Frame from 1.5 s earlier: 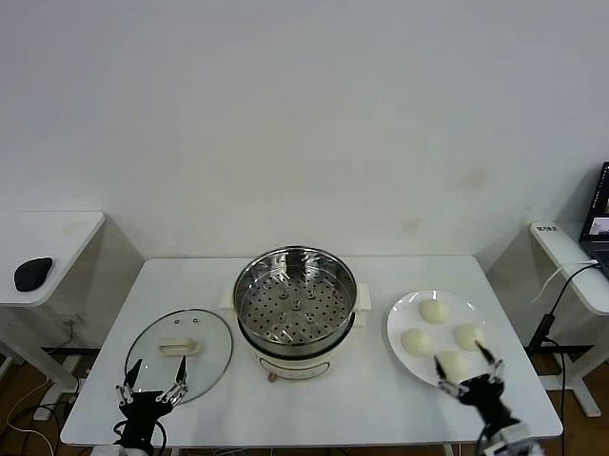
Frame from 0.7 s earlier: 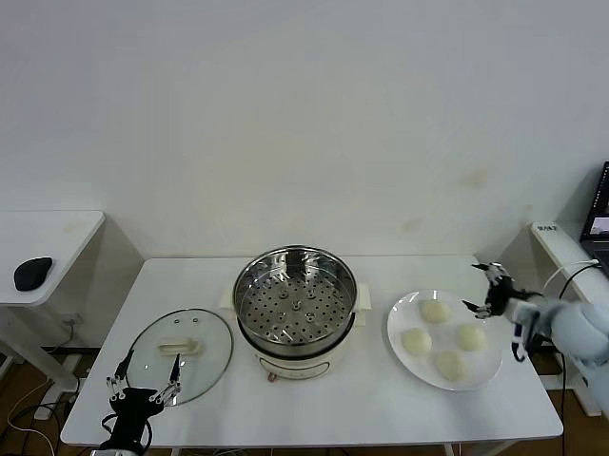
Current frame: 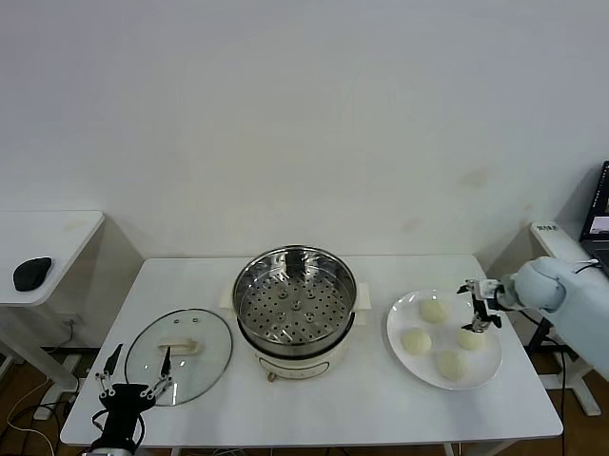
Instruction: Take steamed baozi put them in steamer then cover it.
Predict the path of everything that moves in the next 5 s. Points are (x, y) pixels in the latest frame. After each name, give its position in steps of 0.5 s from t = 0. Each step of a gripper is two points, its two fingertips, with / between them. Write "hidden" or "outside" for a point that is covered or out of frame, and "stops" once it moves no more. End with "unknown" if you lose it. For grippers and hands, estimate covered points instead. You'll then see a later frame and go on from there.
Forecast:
white baozi: (434, 311) (434, 311) (434, 311) (430, 293) (414, 272) (347, 238) (302, 251) (291, 269) stops
robot's left gripper: (119, 345)/(166, 348) (112, 345)/(160, 349) (111, 346)/(159, 349) (110, 344)/(158, 348) (109, 345)/(157, 349) (105, 343)/(154, 347) (95, 345)/(145, 347) (90, 347)/(141, 349) (85, 349)/(137, 350) (89, 340)/(140, 343) (99, 336)/(149, 341)
robot's right gripper: (454, 295)/(457, 327) (439, 296)/(443, 326) (436, 301)/(439, 324) (436, 296)/(438, 315) (412, 246)/(416, 267) (332, 223)/(341, 245) (289, 250)/(307, 266) (283, 266)/(304, 277) (282, 259)/(312, 274) (319, 227)/(342, 255) (401, 258)/(416, 292)

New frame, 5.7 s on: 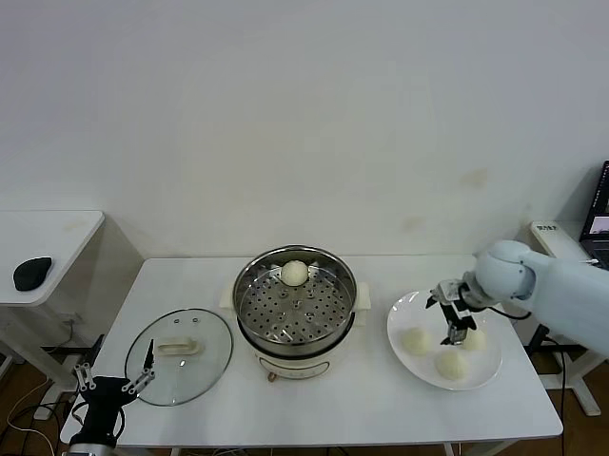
white baozi: (416, 341) (416, 341) (416, 341) (416, 336) (395, 294) (358, 254) (290, 270) (263, 292) (263, 299) stops
robot's left gripper: (100, 335)/(149, 340) (98, 336)/(148, 341) (97, 338)/(146, 342) (97, 338)/(147, 342) (100, 335)/(149, 339) (98, 333)/(147, 337) (83, 336)/(134, 338) (77, 337)/(129, 339) (79, 339)/(130, 340) (81, 339)/(131, 341) (91, 340)/(140, 344)
robot's right gripper: (429, 315)/(441, 349) (423, 326)/(433, 359) (418, 332)/(426, 361) (418, 330)/(423, 351) (415, 281)/(419, 303) (349, 240)/(352, 264) (285, 266)/(287, 290) (266, 283)/(267, 306) (269, 286)/(269, 312) (301, 262)/(307, 297) (399, 281)/(410, 317)

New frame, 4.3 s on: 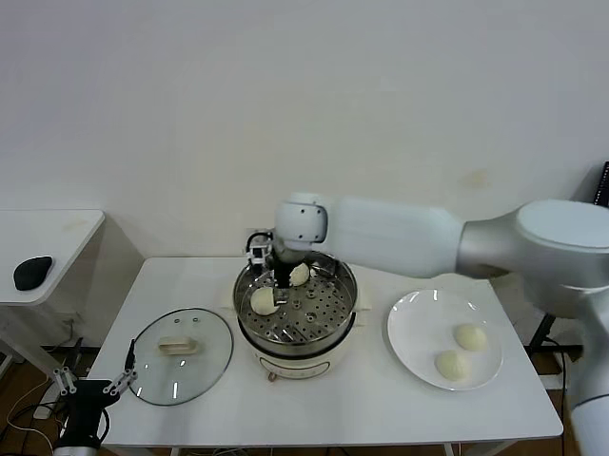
white baozi: (450, 364) (450, 364) (450, 364) (450, 364) (451, 364) (454, 363) (448, 345) (413, 285) (346, 274) (304, 303) (296, 324)
robot's left gripper: (79, 339)/(130, 341) (86, 339)/(136, 342) (93, 344)/(143, 347) (92, 348)/(142, 351) (88, 349)/(139, 352) (88, 348)/(138, 352) (89, 346)/(139, 349) (89, 344)/(139, 347) (81, 346)/(133, 348) (76, 344)/(129, 345) (76, 348)/(129, 349)
robot's right gripper: (277, 270)/(280, 305) (361, 270)/(372, 305) (438, 304)/(450, 341) (456, 339)/(467, 376) (457, 352)/(465, 386) (456, 356)/(461, 383) (451, 337)/(455, 362) (416, 267)/(420, 291) (334, 259)/(345, 284) (291, 300)/(311, 320) (288, 318)/(313, 331)

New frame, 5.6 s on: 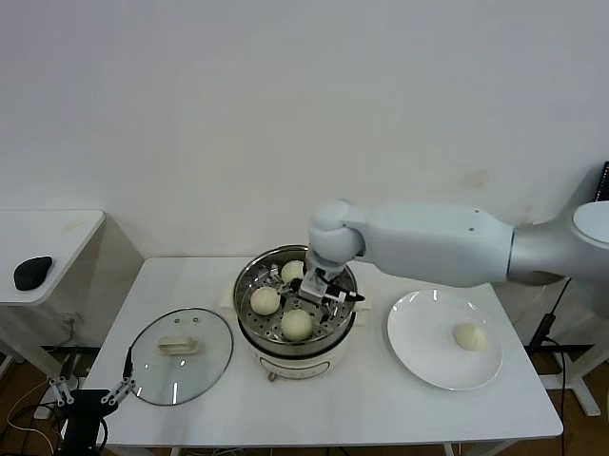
white baozi: (469, 336) (469, 336) (469, 336) (469, 336) (469, 336) (471, 334) (472, 332) (474, 330) (434, 273) (368, 261) (332, 269)
robot's left gripper: (75, 348)/(127, 348) (71, 342)/(124, 344) (84, 335)/(135, 338) (89, 339)/(139, 342) (81, 342)/(132, 344) (79, 342)/(131, 344) (79, 342)/(130, 344) (79, 339)/(131, 341) (83, 334)/(135, 337) stops
robot's right gripper: (285, 310)/(320, 326) (310, 261)/(337, 289) (403, 262)/(417, 297) (451, 295)/(462, 329) (469, 315)/(478, 348) (468, 322)/(476, 354) (471, 326)/(477, 351) (475, 323)/(480, 346) (444, 266)/(448, 289) (365, 242)/(368, 266) (328, 266)/(330, 289)

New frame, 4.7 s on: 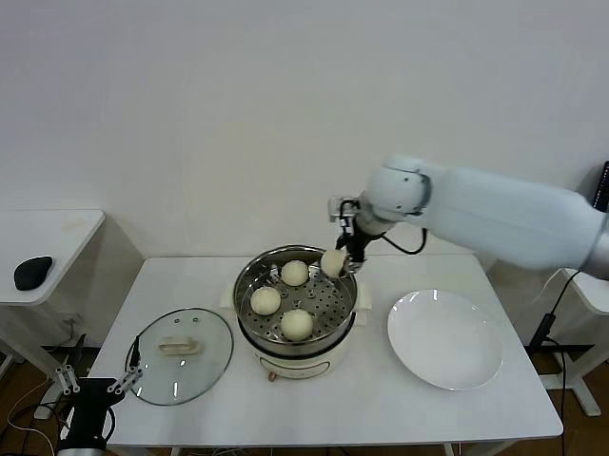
white baozi: (334, 263) (331, 274) (327, 285) (325, 292) stops
robot's left gripper: (82, 335)/(134, 337) (78, 335)/(131, 336) (78, 335)/(130, 336) (77, 334)/(130, 335) (79, 335)/(131, 335) (94, 339)/(143, 341) (103, 339)/(146, 352) (135, 335)/(156, 358) (160, 331)/(172, 354) (168, 317)/(178, 340) (171, 314)/(178, 332)
robot's right gripper: (341, 252)/(343, 276) (327, 273)/(329, 296) (328, 279)/(330, 303) (328, 264)/(329, 298) (326, 250)/(321, 285) (343, 228)/(319, 260) (433, 261)/(395, 275) (508, 328)/(465, 331) (532, 359)/(486, 358) (537, 372)/(491, 370) (533, 375)/(487, 373)

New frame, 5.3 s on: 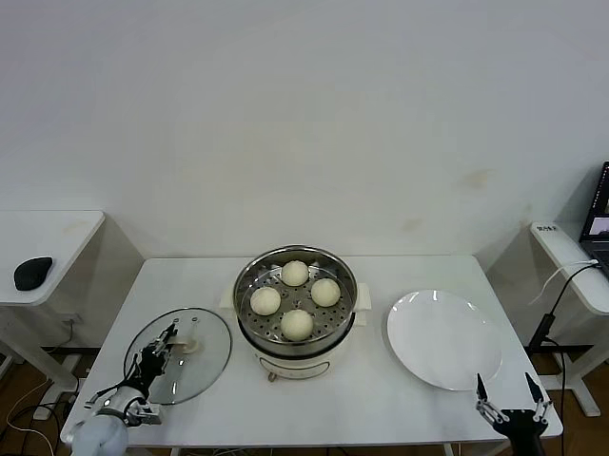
glass lid with cream handle: (177, 355) (167, 333) (158, 311) (162, 292) (222, 287) (251, 287) (273, 288) (291, 290) (296, 294) stops
robot's left gripper: (172, 321)/(176, 330) (166, 319)/(167, 321) (121, 297)/(122, 299) (138, 256)/(140, 258) (207, 252)/(209, 254) (254, 245)/(255, 247) (280, 248)/(280, 251) (289, 254)/(290, 256) (295, 258)/(296, 260) (292, 253)/(293, 265) (266, 255)/(282, 283)
robot's right gripper: (531, 375)/(484, 374) (526, 374)/(479, 373) (519, 372)/(474, 373) (508, 378)/(462, 380) (488, 384)/(444, 388) (480, 387)/(437, 392) (477, 389)/(435, 395) (476, 391)/(433, 398) (472, 392)/(431, 399) stops

